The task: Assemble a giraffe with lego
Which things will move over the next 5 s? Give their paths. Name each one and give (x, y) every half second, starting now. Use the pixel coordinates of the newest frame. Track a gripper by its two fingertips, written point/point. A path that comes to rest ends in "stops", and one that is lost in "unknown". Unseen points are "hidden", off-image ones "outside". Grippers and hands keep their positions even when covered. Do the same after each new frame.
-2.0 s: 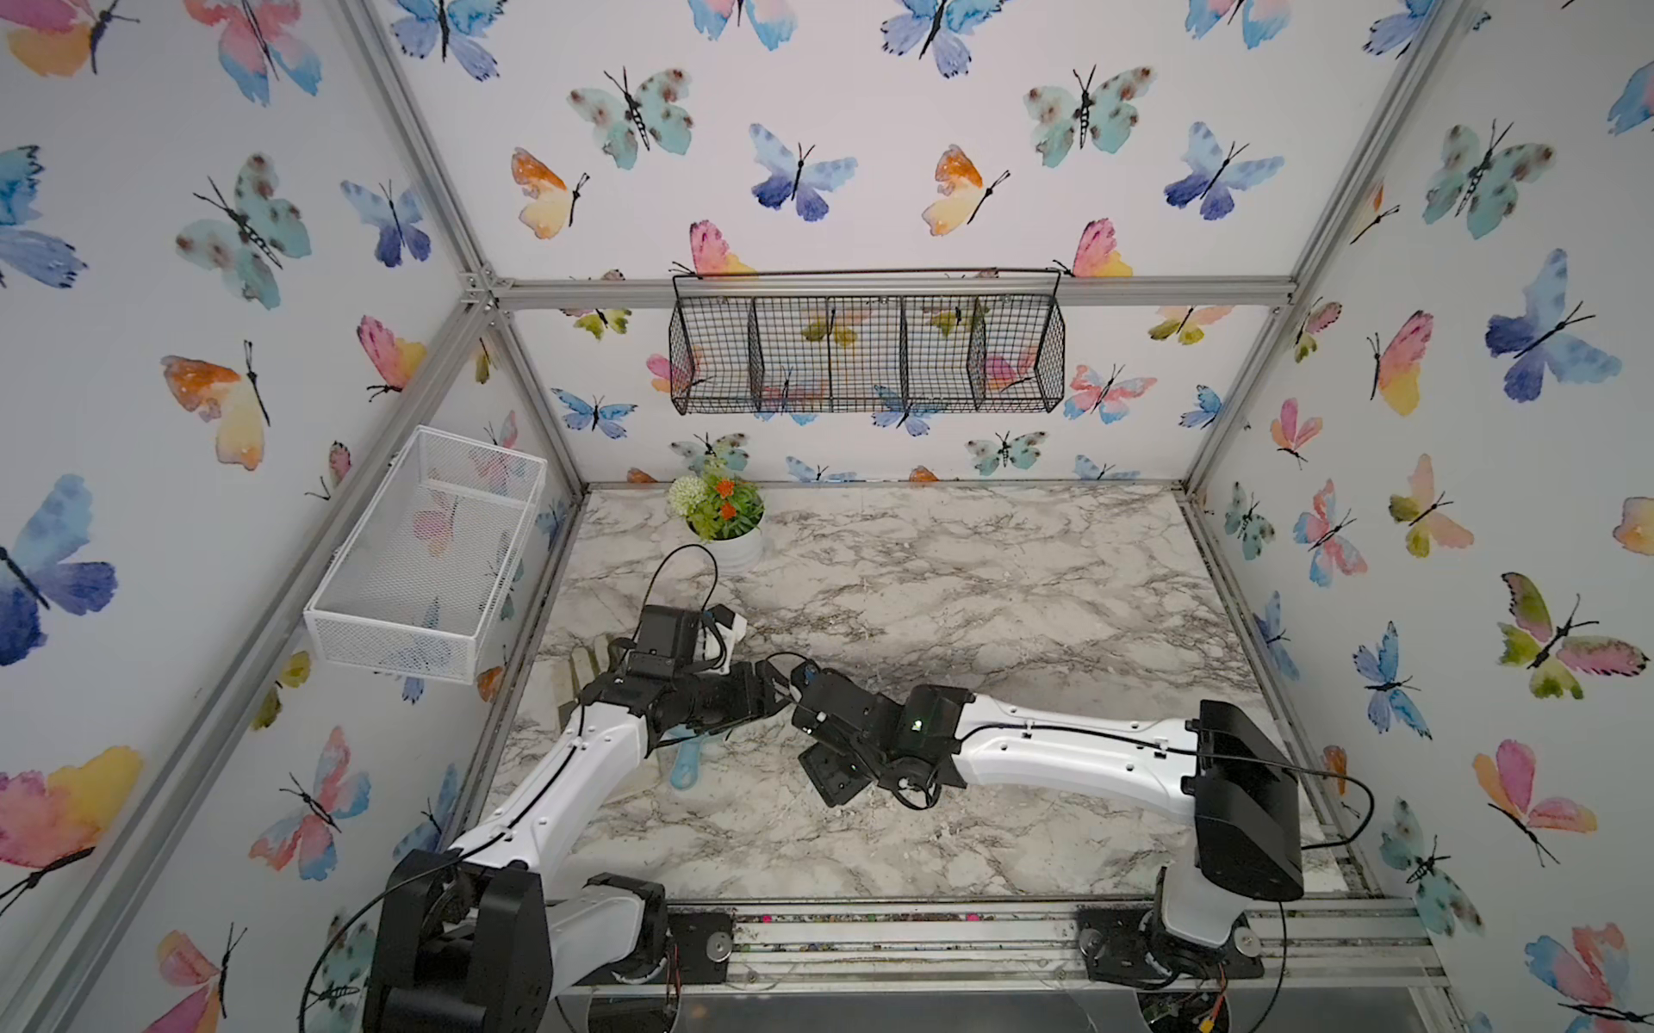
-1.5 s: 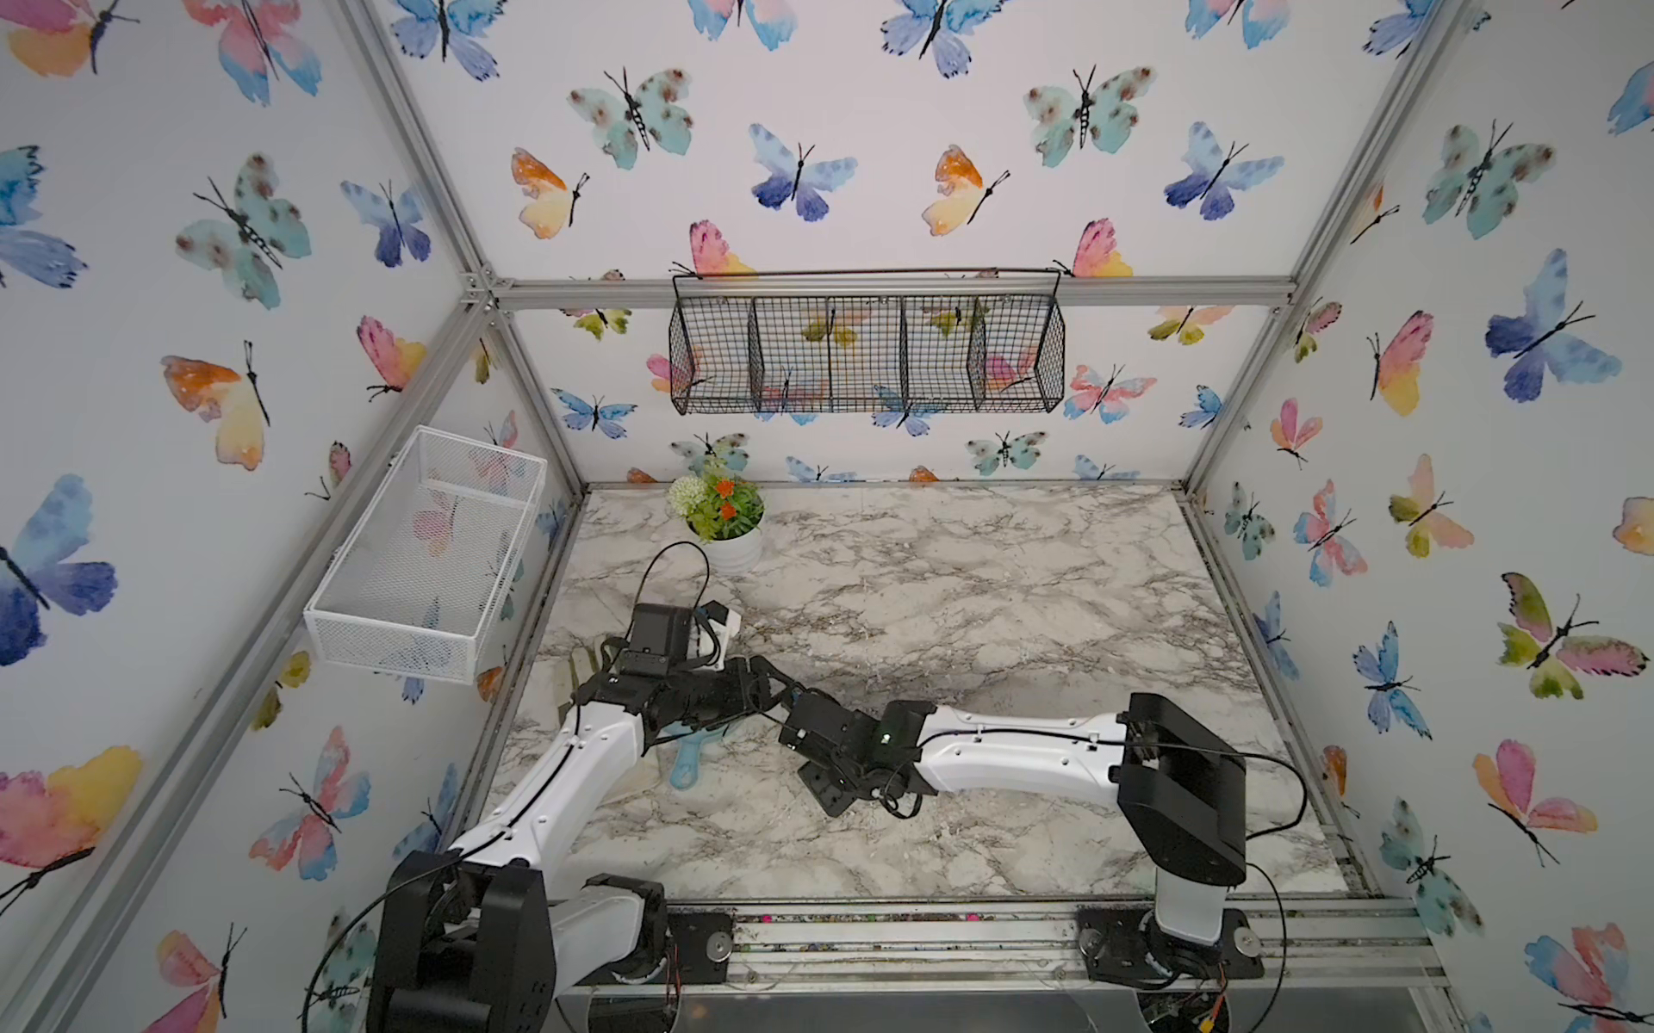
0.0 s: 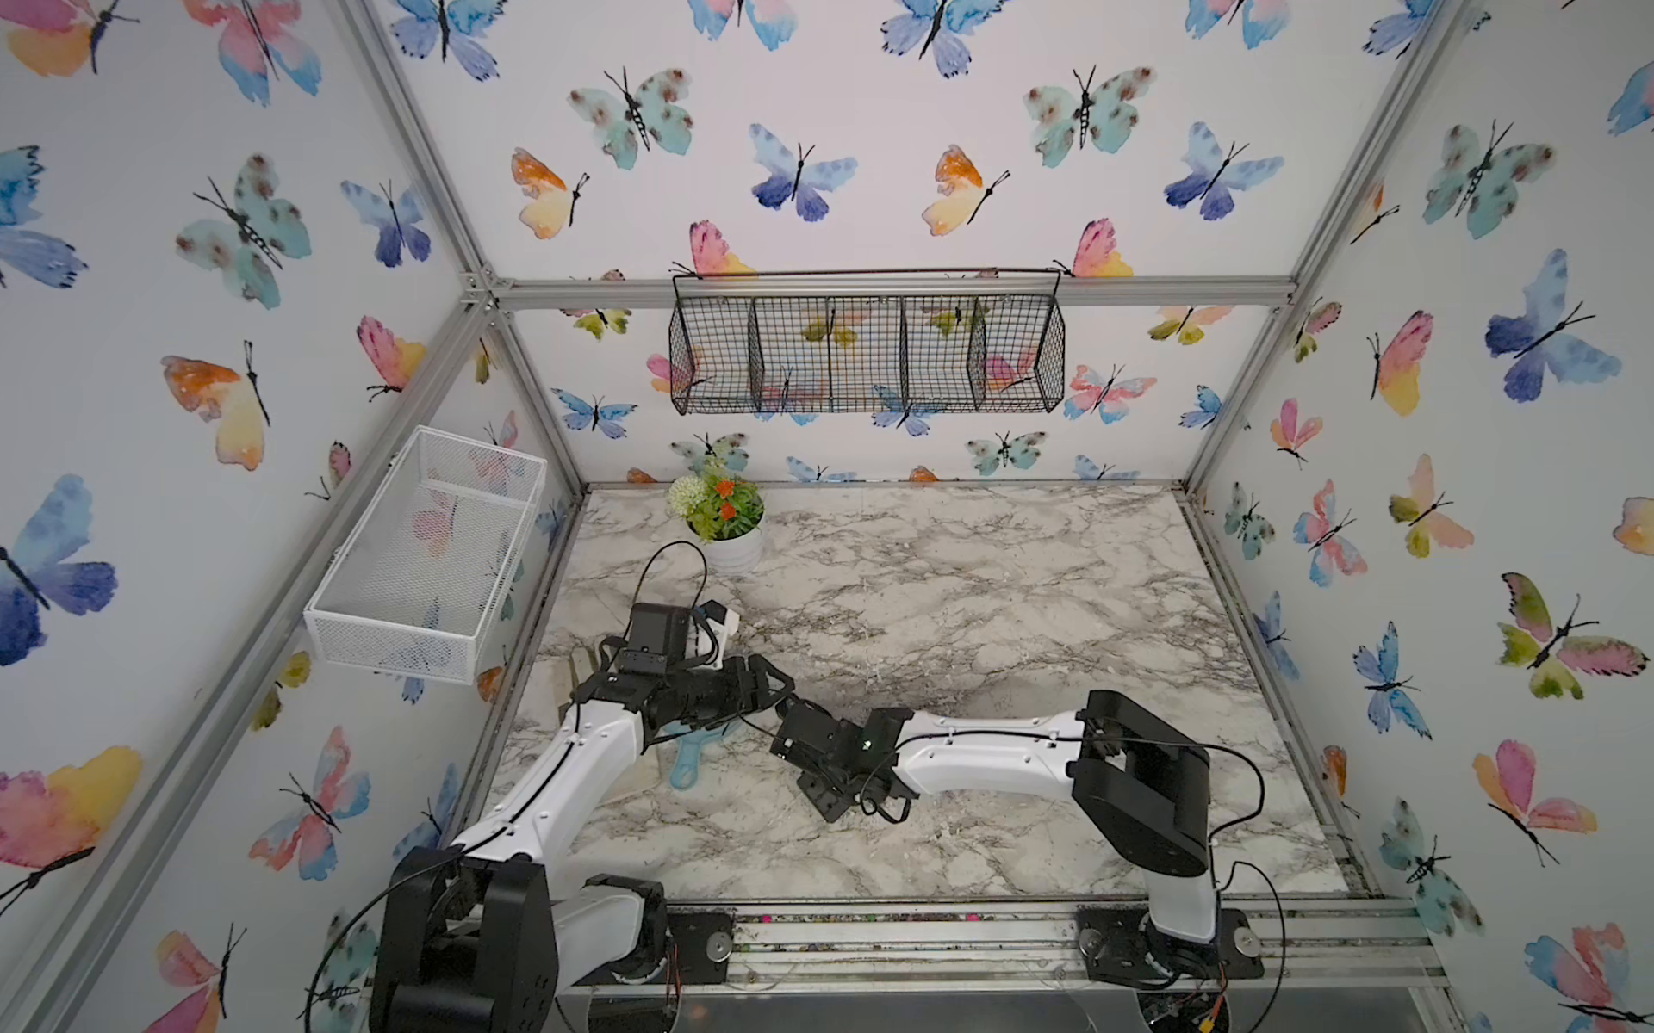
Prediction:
robot's left gripper: (757, 698)/(791, 684) (761, 698)/(795, 684) (790, 713)/(825, 705) (799, 721)/(834, 714) stops
robot's right gripper: (818, 785)/(836, 769) (819, 739)/(840, 725) (880, 707)/(903, 696) (919, 714)/(942, 704) (924, 721)/(946, 711) stops

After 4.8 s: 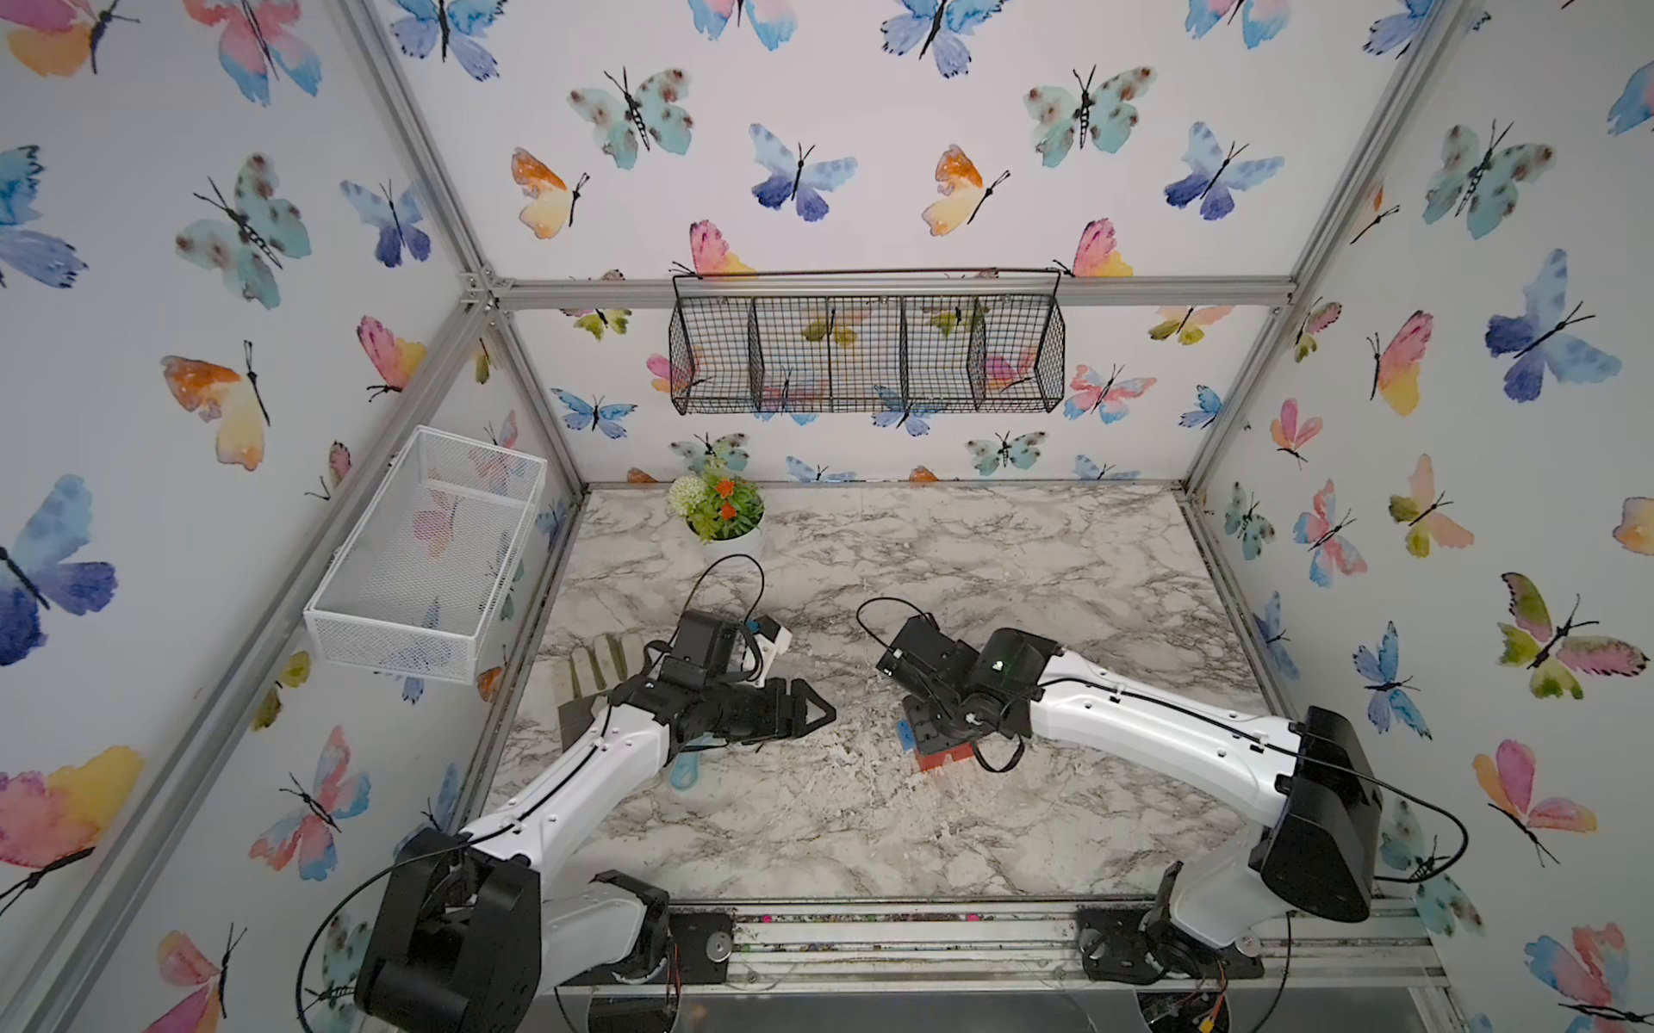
robot's right gripper: (925, 730)/(948, 723) (925, 732)/(947, 724) (923, 731)/(944, 721) (923, 732)/(948, 720) (926, 722)/(961, 709) (947, 734)/(990, 718) (944, 759)/(981, 741) (924, 754)/(958, 735) (920, 745)/(949, 728) (920, 738)/(945, 725) (925, 730)/(944, 720)

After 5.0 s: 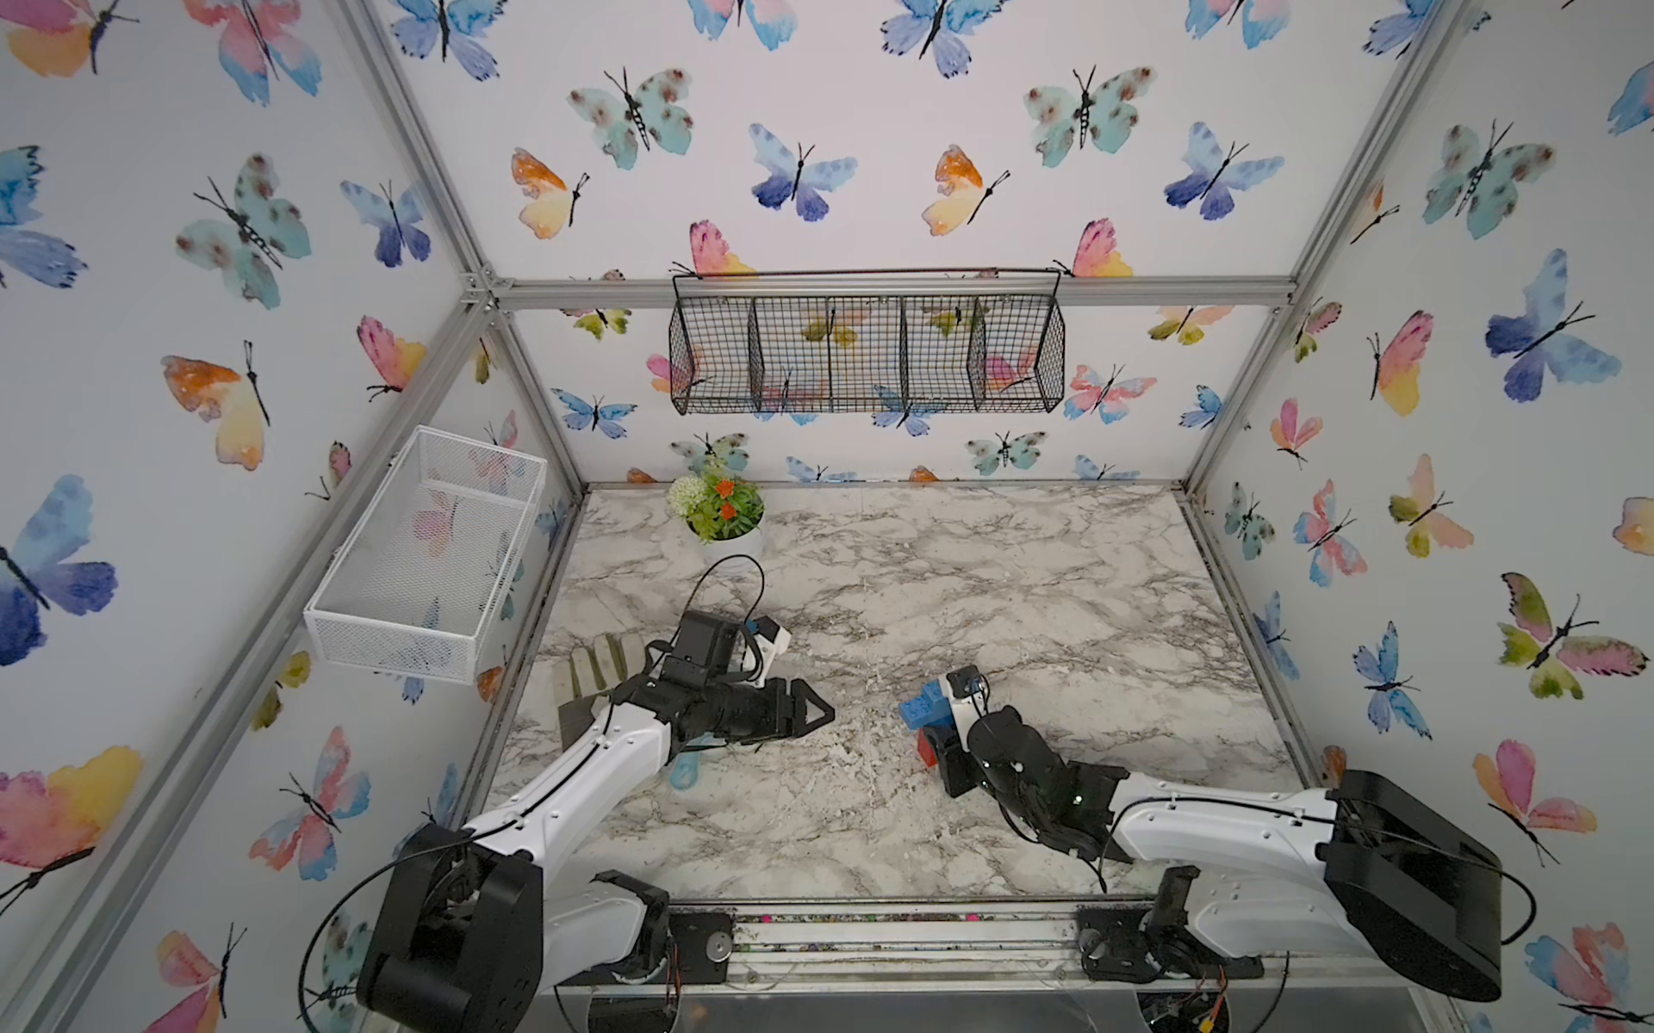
red and blue lego assembly: (938, 721) (937, 711) (942, 701) (963, 691) (975, 693) (971, 710) (964, 723) stops
robot's right gripper: (924, 730)/(944, 720) (918, 705)/(939, 696) (923, 695)/(946, 687) (935, 678)/(958, 672) (944, 677)/(967, 672) (943, 698)/(965, 695) (936, 714)/(958, 712) (933, 717)/(955, 717) (935, 719)/(956, 719) (927, 721)/(964, 720) (934, 683)/(990, 678)

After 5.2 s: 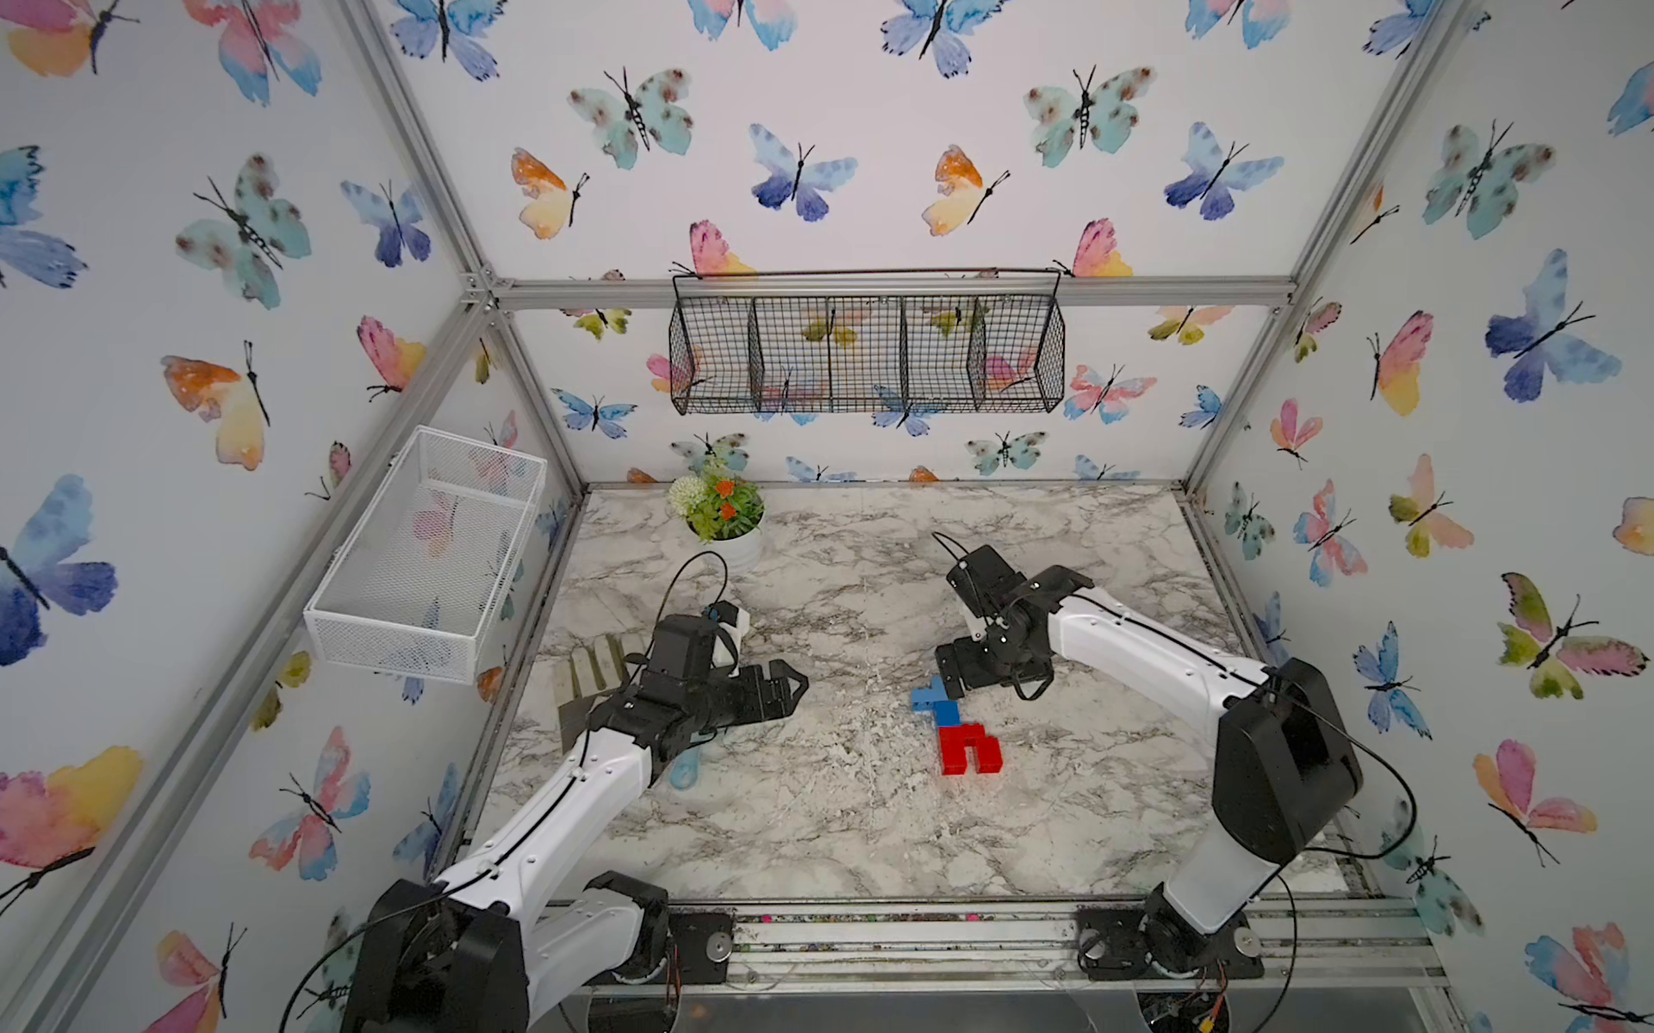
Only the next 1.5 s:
robot's left gripper: (755, 692)/(806, 683) (668, 633)/(730, 624) (638, 648)/(704, 645) (637, 646)/(702, 642)
robot's right gripper: (949, 686)/(1011, 672) (1012, 661)/(1074, 644) (1074, 632)/(1142, 633) (1087, 627)/(1154, 633)

